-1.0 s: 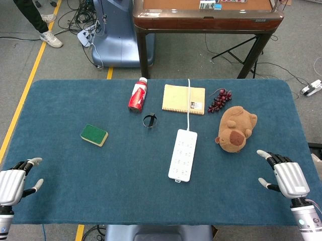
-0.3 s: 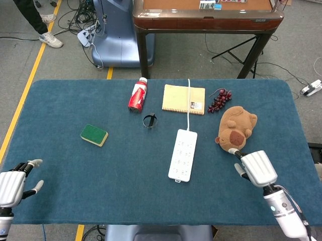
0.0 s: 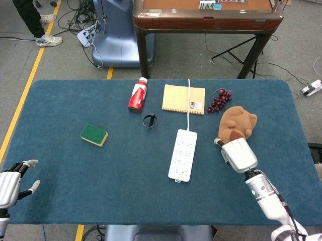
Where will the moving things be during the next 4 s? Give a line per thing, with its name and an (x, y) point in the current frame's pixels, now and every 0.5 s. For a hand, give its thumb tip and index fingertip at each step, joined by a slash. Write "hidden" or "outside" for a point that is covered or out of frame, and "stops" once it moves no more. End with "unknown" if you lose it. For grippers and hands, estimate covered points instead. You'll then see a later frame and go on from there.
right hand: (222, 152)/(215, 142) (204, 146)/(197, 131) (196, 145)/(189, 134) (193, 145)/(186, 135) (193, 145)/(186, 135) (193, 145)/(186, 135) (193, 145)/(186, 135) (208, 149)/(201, 134) (238, 162)/(233, 147)

